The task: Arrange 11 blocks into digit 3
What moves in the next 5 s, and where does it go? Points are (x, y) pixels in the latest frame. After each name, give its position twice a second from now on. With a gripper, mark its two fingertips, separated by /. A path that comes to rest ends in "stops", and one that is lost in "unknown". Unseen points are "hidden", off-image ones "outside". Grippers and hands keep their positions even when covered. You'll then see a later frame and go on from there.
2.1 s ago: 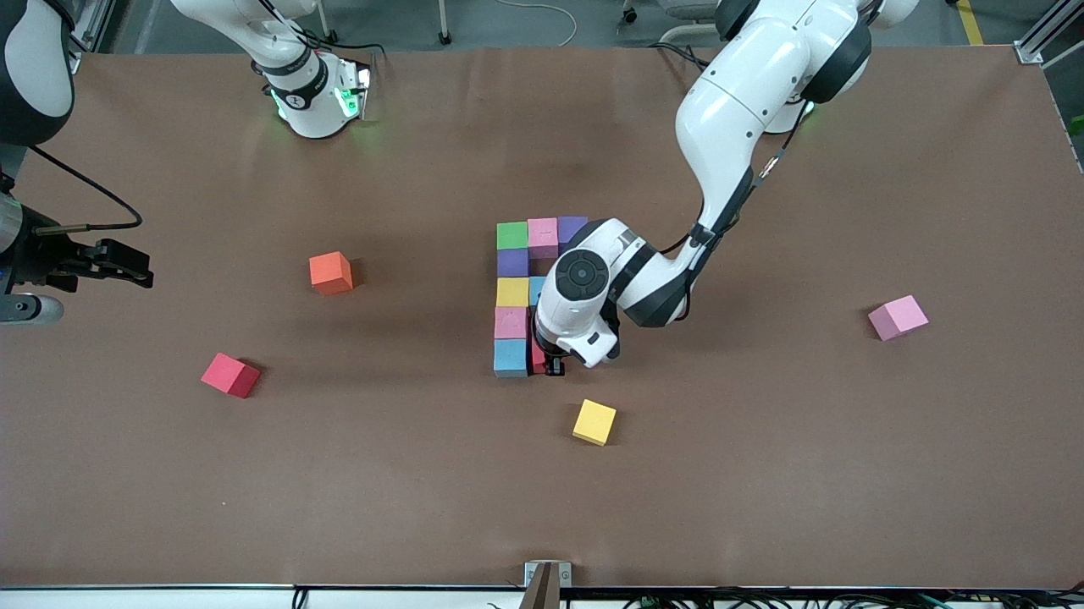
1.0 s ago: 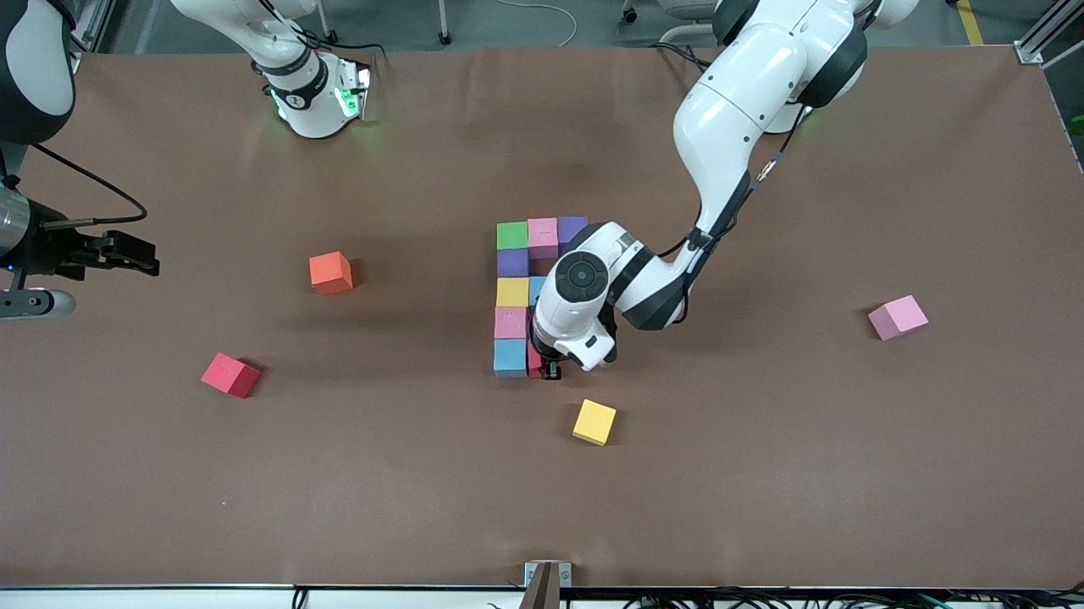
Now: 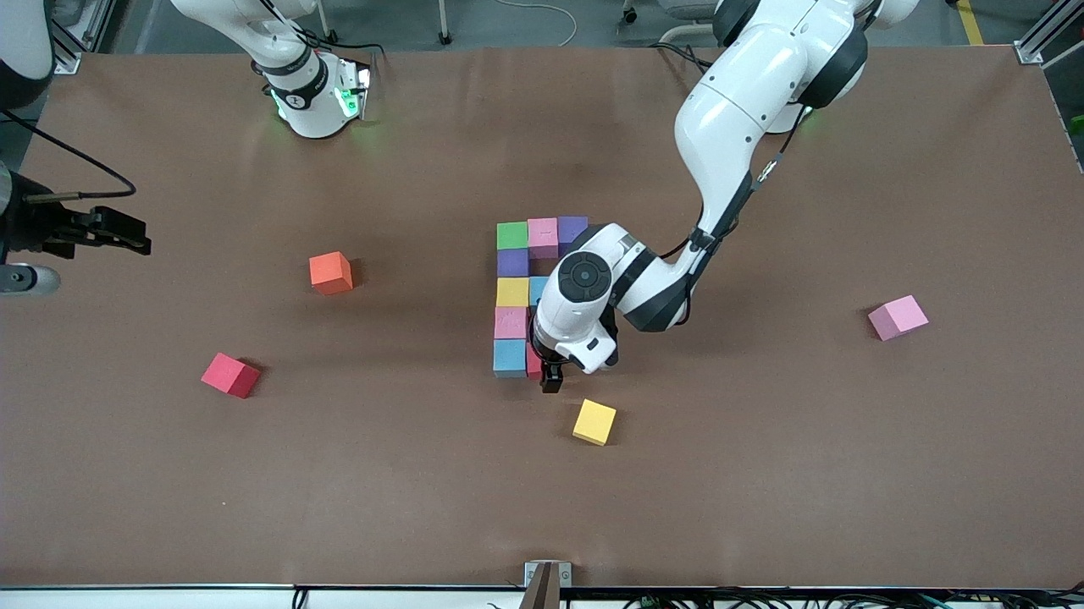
yellow block: (594, 423) (594, 423) (594, 423) (594, 423) (594, 423) (594, 423) (594, 423) (598, 417) (602, 407) (591, 377) (584, 367)
robot's left gripper: (547, 381)/(544, 337) (567, 395)/(566, 348) (628, 428)/(630, 379) (607, 432)/(616, 387) (600, 440)/(608, 397) (596, 443)/(603, 400) (595, 438)/(600, 408) (599, 439)/(603, 410) (610, 423)/(607, 392) (598, 390)/(593, 361) (591, 379)/(586, 352)
robot's right gripper: (75, 251)/(146, 247) (62, 240)/(133, 238) (55, 231)/(126, 229) (55, 213)/(127, 210) (46, 184)/(119, 181) (39, 170)/(114, 167) (36, 185)/(112, 182) (46, 186)/(120, 183) stops

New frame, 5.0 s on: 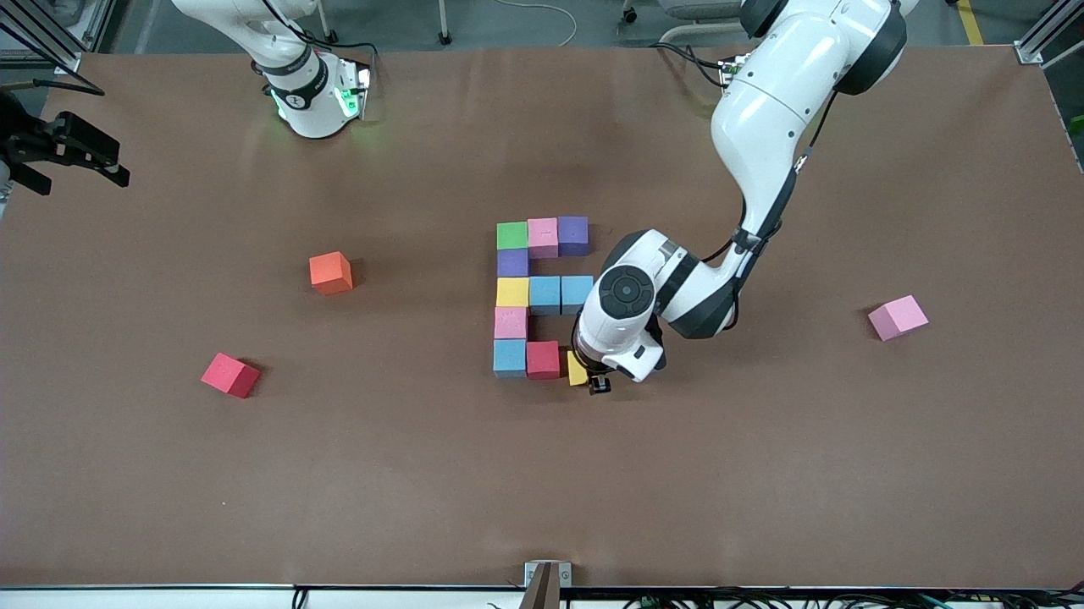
robot's left gripper: (592, 380)/(587, 352) (585, 377)/(581, 349) (584, 376)/(580, 348) (581, 375)/(577, 347) (581, 377)/(577, 344) (578, 380)/(573, 337) (588, 370)/(591, 322) (670, 363)/(692, 314) (757, 334)/(798, 292) (809, 298)/(868, 269) (866, 259)/(937, 241)

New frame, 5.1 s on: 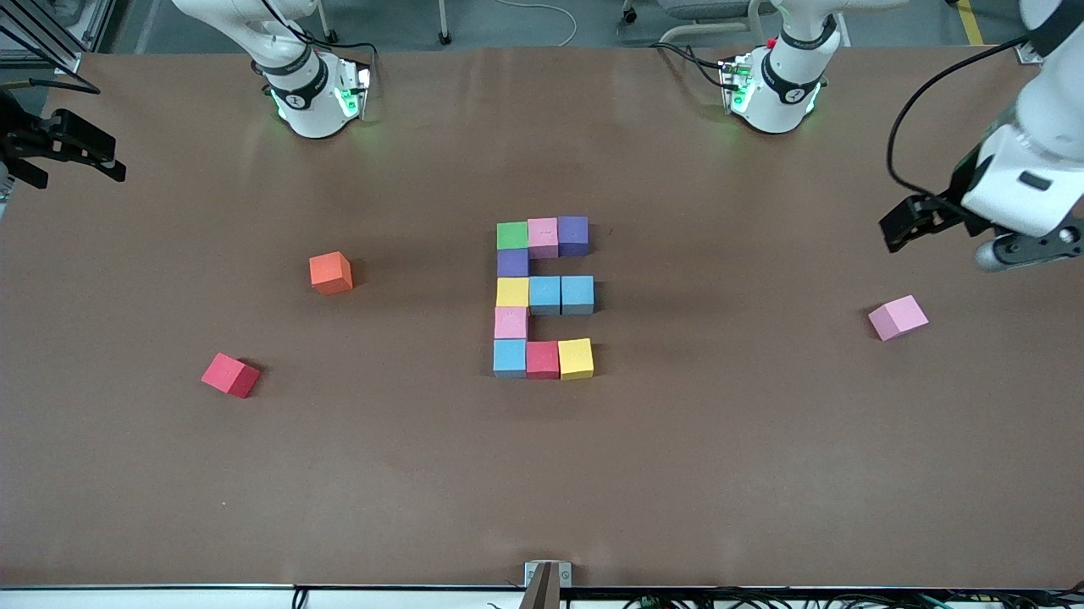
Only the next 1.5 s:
robot's left gripper: (888, 249)/(961, 233) (930, 208)/(1004, 199) (915, 191)/(987, 185) (905, 181)/(979, 176)

